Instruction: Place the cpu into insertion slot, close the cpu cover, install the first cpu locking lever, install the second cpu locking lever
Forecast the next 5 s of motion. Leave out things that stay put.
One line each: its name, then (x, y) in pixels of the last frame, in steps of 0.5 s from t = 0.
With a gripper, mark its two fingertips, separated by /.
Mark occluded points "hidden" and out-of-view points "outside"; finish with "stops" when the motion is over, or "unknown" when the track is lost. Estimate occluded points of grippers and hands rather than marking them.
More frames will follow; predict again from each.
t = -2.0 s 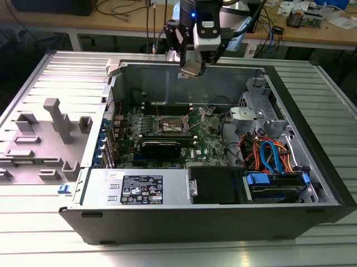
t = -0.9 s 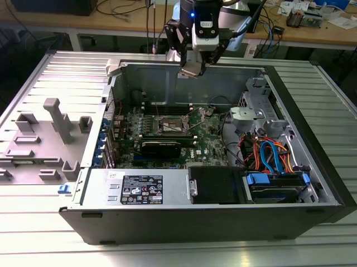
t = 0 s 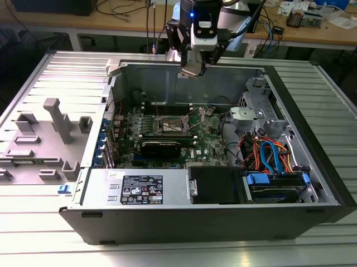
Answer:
cpu chip: (192, 69) (192, 69) (192, 69) (192, 69) (192, 69) (193, 69) (193, 70) (193, 71) (193, 72) (192, 75) (192, 76)
gripper: (201, 72)/(185, 66) (202, 72)/(185, 66) (202, 72)/(185, 66) (202, 73)/(185, 66) (202, 73)/(185, 66) (202, 73)/(186, 66) (202, 74)/(187, 67) (203, 75)/(187, 67) (203, 77)/(187, 70) (201, 79)/(186, 72) (201, 80)/(186, 72)

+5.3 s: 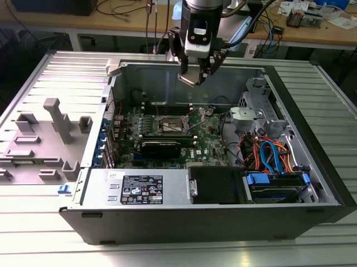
cpu chip: (191, 77) (191, 80) (191, 83) (191, 86) (191, 89) (190, 91) (190, 94) stops
gripper: (200, 81)/(185, 73) (200, 85)/(185, 77) (200, 88)/(185, 80) (200, 91)/(185, 82) (199, 93)/(185, 85) (199, 97)/(186, 88) (198, 100)/(186, 90) stops

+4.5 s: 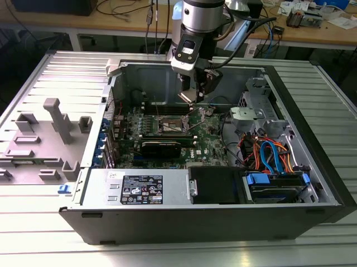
cpu chip: (190, 95) (189, 96) (189, 97) (188, 98) (187, 100) (186, 101) (185, 103) (184, 105) (183, 107) (182, 110) (181, 111)
gripper: (198, 101)/(186, 91) (198, 101)/(187, 91) (197, 102)/(187, 92) (196, 103)/(188, 93) (195, 105)/(187, 94) (194, 107)/(187, 96) (193, 109)/(187, 98) (191, 112)/(186, 101) (189, 114)/(185, 102) (188, 116)/(185, 105) (188, 117)/(185, 106)

